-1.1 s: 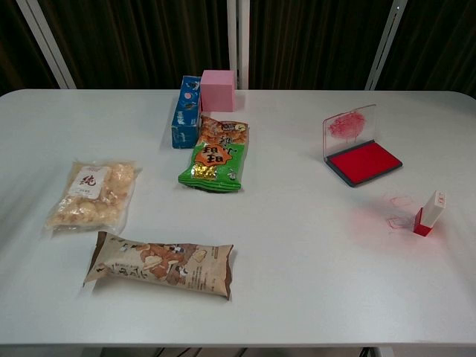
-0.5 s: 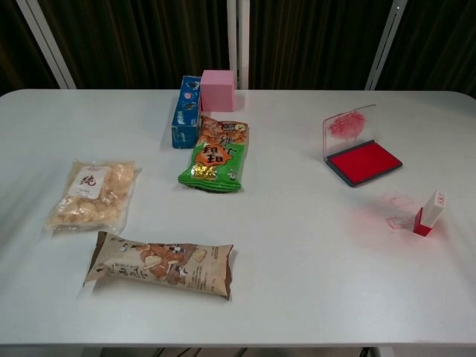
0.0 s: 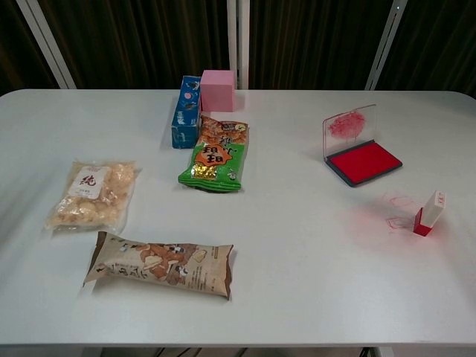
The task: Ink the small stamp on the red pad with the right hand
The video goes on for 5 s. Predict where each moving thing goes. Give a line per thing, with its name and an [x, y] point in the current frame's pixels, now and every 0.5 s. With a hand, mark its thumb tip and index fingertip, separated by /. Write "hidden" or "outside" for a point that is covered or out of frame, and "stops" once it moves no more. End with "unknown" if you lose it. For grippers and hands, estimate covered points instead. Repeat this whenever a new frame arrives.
small white and red stamp: [429, 213] [429, 213] [429, 213] [429, 213] [429, 213] [429, 213] [428, 213] [426, 200] [413, 167] [390, 147] [373, 152]
right robot hand: outside outside [475, 202]/[429, 153] [460, 213]/[407, 181] [446, 213]/[411, 192] [438, 215]/[416, 200] [434, 217]/[422, 205] [430, 206]/[422, 194] [415, 172]/[408, 159] [389, 149]/[383, 138] [372, 154]/[365, 144]

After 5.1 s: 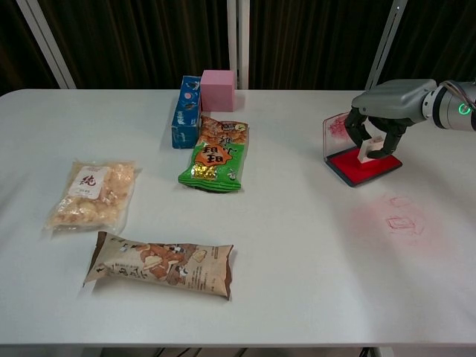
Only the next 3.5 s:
small white and red stamp: [370, 153] [370, 153] [390, 155] [415, 168] [427, 208] [421, 211] stops
right robot hand: [368, 155]/[361, 145] [366, 157]/[360, 147] [388, 159]/[380, 148] [413, 170]/[406, 158] [427, 212]/[420, 200] [423, 214]/[411, 202] [440, 208]/[404, 174] [461, 199]/[401, 136]

